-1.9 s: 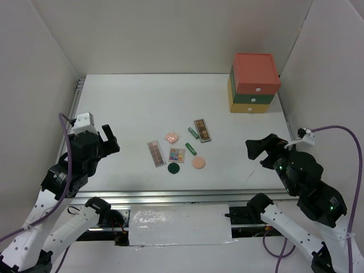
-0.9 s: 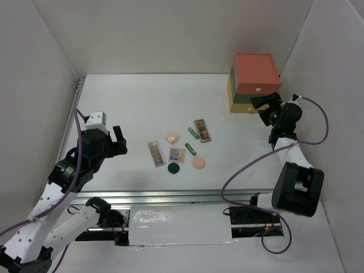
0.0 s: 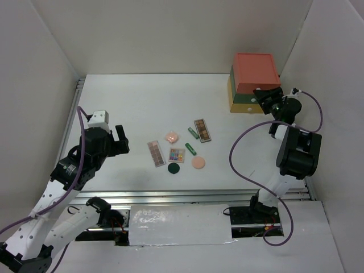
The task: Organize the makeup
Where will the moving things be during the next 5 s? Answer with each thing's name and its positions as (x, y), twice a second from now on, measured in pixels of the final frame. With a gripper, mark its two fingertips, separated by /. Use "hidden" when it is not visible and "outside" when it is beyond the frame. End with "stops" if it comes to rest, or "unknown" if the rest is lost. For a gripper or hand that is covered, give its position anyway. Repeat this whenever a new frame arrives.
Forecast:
red drawer: (257, 88) (257, 88) (257, 88) (257, 88) (259, 91) (259, 95) stops
robot's right gripper: (255, 90)/(259, 99) (258, 84)/(261, 91) (258, 87)/(259, 91) (258, 88)/(259, 90) (261, 93)/(262, 95) (260, 102)/(261, 104) (258, 102)/(263, 111) (236, 106)/(244, 114) (177, 137)/(190, 134) (186, 149)/(196, 146) (190, 151)/(193, 150)

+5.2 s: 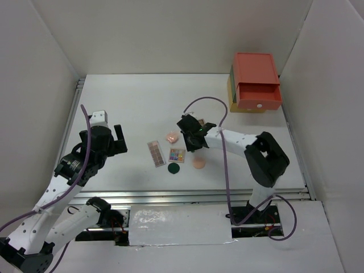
green lip balm tube: (191, 147) (246, 89) (257, 94) (258, 98) hidden hidden hidden hidden hidden hidden hidden
green lip balm tube: hidden (193, 133) (193, 133) (193, 133) (193, 133) (193, 133) (193, 134) (200, 123) (236, 92) (259, 91) (251, 93)
robot's right gripper: (191, 147)/(194, 146) (243, 92)/(246, 94) (257, 92)/(258, 95) (252, 82)/(260, 96) (177, 117)/(189, 114) (185, 132)/(194, 129) (186, 135)/(195, 132) (187, 134)/(190, 133) (259, 76)/(261, 79) (261, 82)/(266, 96) (259, 103)/(265, 117)

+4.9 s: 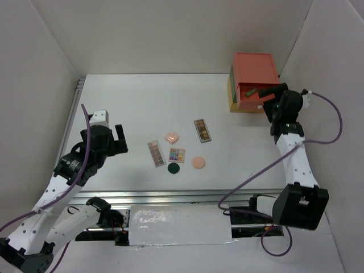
red drawer: (259, 96) (259, 96) (259, 94) (257, 90) (257, 88) (257, 88) (257, 88) (257, 88) (257, 87) (259, 89) (259, 89)
green drawer: hidden hidden hidden (253, 98) (253, 98) (253, 98) (253, 98) (253, 98) (254, 99) (258, 106) (258, 108)
green lip balm tube: (251, 93) (252, 94) (263, 95) hidden hidden hidden hidden hidden hidden hidden hidden
robot's left gripper: (103, 143)/(124, 140) (99, 141)/(121, 137) (97, 139)/(119, 134) (102, 139)/(123, 136) (103, 139)/(125, 136) (104, 139)/(125, 136) (105, 139)/(126, 136) stops
robot's right gripper: (261, 91)/(267, 107) (255, 110)/(258, 119) (255, 100)/(258, 108) (256, 91)/(259, 99) (256, 87)/(260, 95) (254, 102)/(257, 110) (252, 101)/(254, 108) (253, 97)/(254, 103) (253, 98)/(254, 101) (259, 110)/(259, 113) (260, 116)/(260, 118)

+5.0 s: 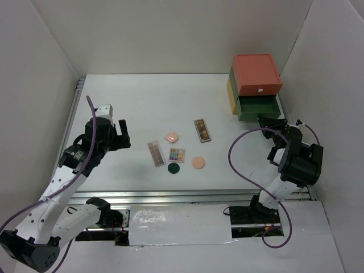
long pinkish-brown eyeshadow palette: (156, 154) (156, 154) (156, 154) (156, 154) (156, 154) (156, 154) (147, 154) (156, 154) (160, 151) (183, 134) (256, 112)
robot's left gripper: (107, 139)/(128, 137) (107, 139)/(128, 137) (110, 140)/(131, 137) (135, 150)/(153, 145) (143, 148)/(160, 142) (148, 149)/(157, 146) (137, 151)/(148, 145) (150, 144)/(163, 139) (150, 143)/(163, 138) (140, 111)/(161, 102) (122, 139)/(144, 135)
robot's right gripper: (260, 116)/(260, 119) (260, 120)/(260, 126) (260, 118)/(261, 131) (222, 121)/(235, 128) (207, 148)/(222, 151) (208, 147)/(222, 150) (189, 164)/(199, 161) (162, 160)/(171, 154) (161, 153)/(162, 152) (181, 135)/(182, 135) (259, 112)/(259, 113)

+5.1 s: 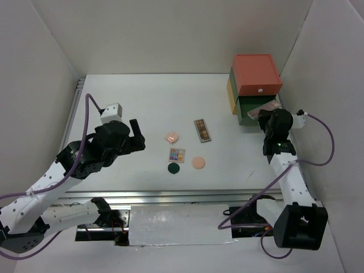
long pinkish-brown eyeshadow palette: (264, 109) (262, 108) (256, 111) stops
square multicolour eyeshadow palette: (177, 155) (177, 155) (177, 155) (177, 155) (177, 155) (176, 155) (176, 153) (187, 141) (189, 140) (189, 138) (210, 122)
robot's left gripper: (121, 142)/(143, 138) (120, 149)/(141, 147) (126, 151)/(147, 149) (151, 152)/(170, 152) (166, 149)/(184, 149) (167, 152)/(182, 153) (168, 151)/(184, 152) (180, 134)/(197, 134) (182, 136)/(199, 136) (180, 133)/(199, 133) (173, 104)/(195, 99)
robot's right gripper: (262, 111)/(263, 113) (261, 109)/(262, 110) (262, 93)/(265, 107) (256, 104)/(262, 117) (238, 129)/(246, 138) (234, 133)/(243, 140) (225, 142)/(231, 148) (197, 151)/(205, 152) (192, 142)/(197, 142) (194, 138)/(194, 138) (210, 127)/(211, 128)

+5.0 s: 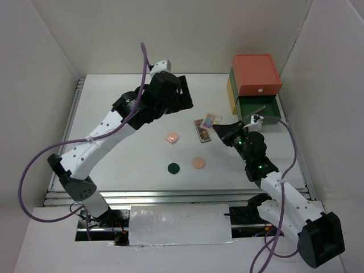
square multicolour eyeshadow palette: (211, 122) (266, 102) (265, 105) (264, 108) (261, 107) (251, 106) stops
robot's left gripper: (169, 105)/(191, 100) (132, 140)/(154, 139) (123, 151)/(145, 151) (122, 154)/(144, 154) (123, 155)/(144, 155) (124, 154)/(145, 155) (137, 149)/(157, 149) (188, 127)/(205, 127) (195, 133)/(211, 131) (195, 132)/(206, 131) (192, 137)/(203, 136)
robot's right gripper: (215, 125)/(216, 126) (267, 104)/(268, 106) (272, 111)/(272, 112) (267, 113)/(267, 114) (263, 108)/(264, 110) (256, 97)/(260, 109) (263, 87)/(269, 101) (238, 115)/(249, 126) (233, 127)/(246, 135) (230, 130)/(241, 137) (223, 137)/(232, 144)

